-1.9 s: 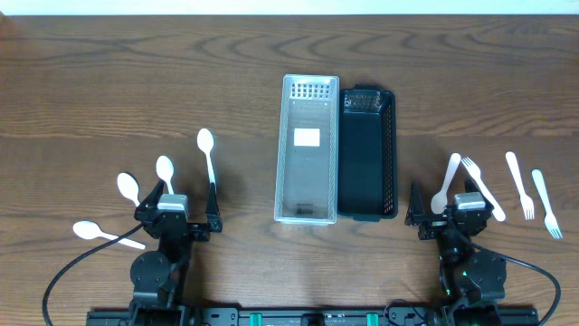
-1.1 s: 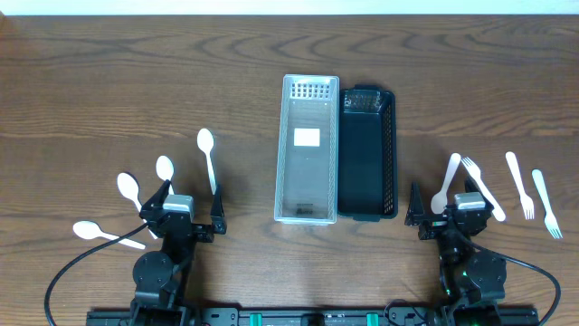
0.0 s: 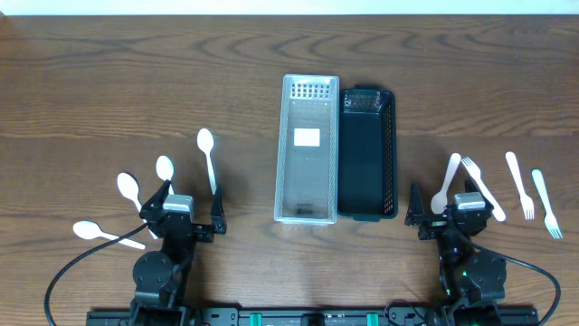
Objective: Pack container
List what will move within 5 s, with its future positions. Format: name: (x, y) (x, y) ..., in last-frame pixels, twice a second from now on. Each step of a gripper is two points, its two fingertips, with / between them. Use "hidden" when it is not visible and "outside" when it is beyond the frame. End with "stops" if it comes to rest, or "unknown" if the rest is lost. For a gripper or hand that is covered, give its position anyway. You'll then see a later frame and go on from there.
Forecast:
white plastic spoon: (446, 184) (446, 184) (446, 184) (446, 184) (446, 184) (446, 183) (444, 182) (441, 181) (423, 136) (380, 133) (372, 156)
robot's left gripper: (169, 182)/(217, 187) (166, 184)/(214, 187) (154, 161)/(207, 163) (165, 167)/(214, 169) stops
robot's right gripper: (415, 182)/(465, 179) (418, 182)/(468, 181) (449, 159)/(503, 167) (432, 158)/(477, 169) (421, 162)/(461, 176) (422, 176)/(456, 189) (434, 181)/(444, 184) (438, 181)/(440, 182) (431, 126)/(434, 127) (377, 137)/(379, 137) (363, 142)/(382, 142)

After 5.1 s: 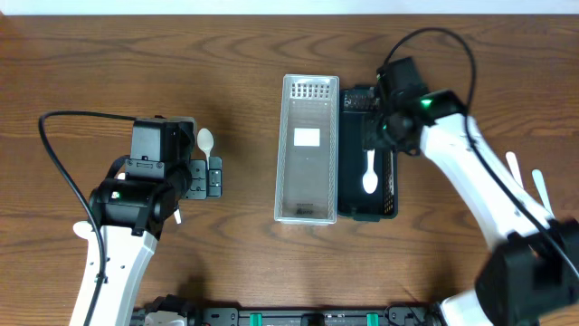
white plastic fork: hidden (483, 189) (483, 189) (483, 189) (484, 189) (482, 184) (478, 176) (474, 168) (408, 142) (375, 150) (372, 162)
robot's right gripper: (368, 134)/(387, 134) (479, 126)/(532, 138) (467, 162)/(511, 160) (454, 173)/(493, 169) (456, 174)/(484, 172) (464, 174)/(476, 173) (466, 173)/(475, 173) (469, 147)/(478, 147) (409, 107)/(419, 108) (366, 134)/(374, 135) (357, 136)/(381, 137)

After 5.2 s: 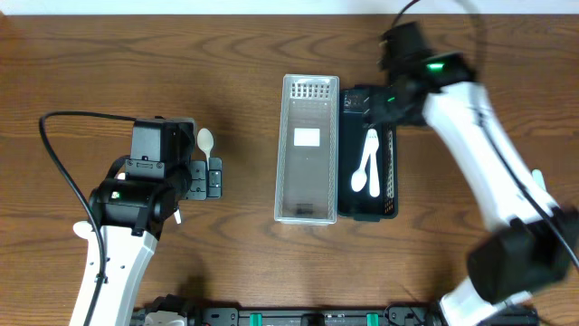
white plastic fork: hidden hidden hidden (520, 186) (520, 186) (520, 186) (519, 186) (516, 186) (509, 185) stops
robot's right gripper: (376, 107)/(414, 108) (527, 113)/outside (517, 170)/(566, 188) (497, 183)/(541, 198) (495, 189)/(537, 205) (496, 189)/(538, 204) (495, 190)/(537, 205) (498, 193)/(527, 203) (496, 196)/(516, 203) (496, 199)/(511, 205) (499, 200)/(507, 204)

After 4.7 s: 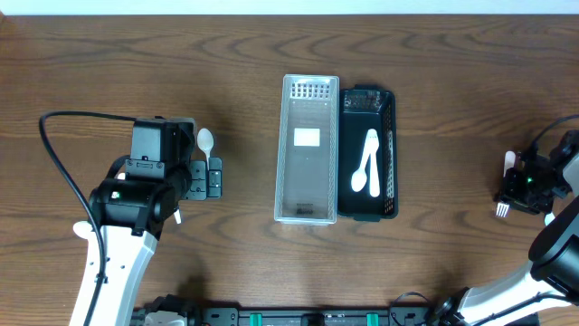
white plastic fork: (506, 184) (504, 176) (492, 134) (413, 106) (369, 133) (362, 142) stops
robot's right gripper: (497, 200)/(509, 205) (499, 200)/(507, 204) (488, 160)/(496, 163) (397, 119)/(406, 120) (362, 156)/(370, 156) (363, 129)/(387, 130) (531, 115)/outside (566, 180)/outside (538, 199)/(577, 220) (529, 199)/(566, 216) (530, 200)/(550, 208)

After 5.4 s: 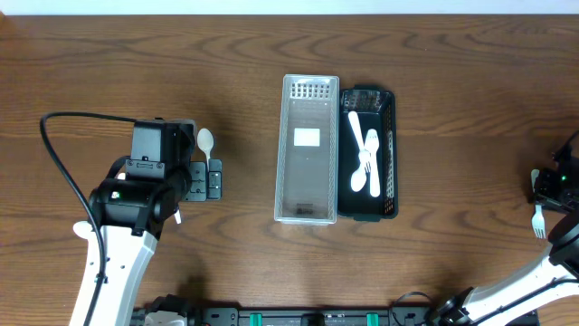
pale blue plastic fork: (537, 204) (519, 179) (501, 153) (457, 144) (401, 151) (367, 155) stops
robot's left gripper: (166, 171)/(214, 172) (166, 171)/(214, 172) (166, 170)/(214, 172) (166, 170)/(214, 171) (166, 171)/(214, 172) (165, 172)/(214, 173) (165, 174)/(214, 176) (165, 174)/(214, 176) (155, 137)/(208, 138) (174, 136)/(218, 135) (185, 150)/(225, 146)
robot's right gripper: (535, 202)/(544, 206) (536, 202)/(539, 203) (507, 164)/(509, 165) (424, 121)/(426, 121) (371, 143)/(377, 143) (361, 137)/(389, 136) (425, 116)/(477, 116) (446, 128)/(499, 132) (444, 158)/(498, 164) (436, 170)/(488, 176) (436, 170)/(487, 176)

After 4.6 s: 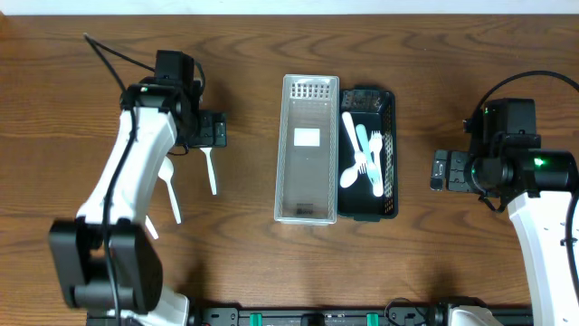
white plastic spoon: (208, 161) (208, 161) (208, 161) (209, 161) (212, 160) (222, 149) (269, 149) (309, 163) (308, 171) stops
robot's left gripper: (174, 139)/(218, 138) (188, 150)/(228, 146) (195, 158)/(229, 154) (206, 159)/(218, 157) (211, 158)/(213, 158) (215, 156)/(215, 156) (291, 130)/(292, 130) (310, 157)/(312, 158) (260, 124)/(291, 131) (125, 145)/(166, 132) (148, 180)/(183, 167)

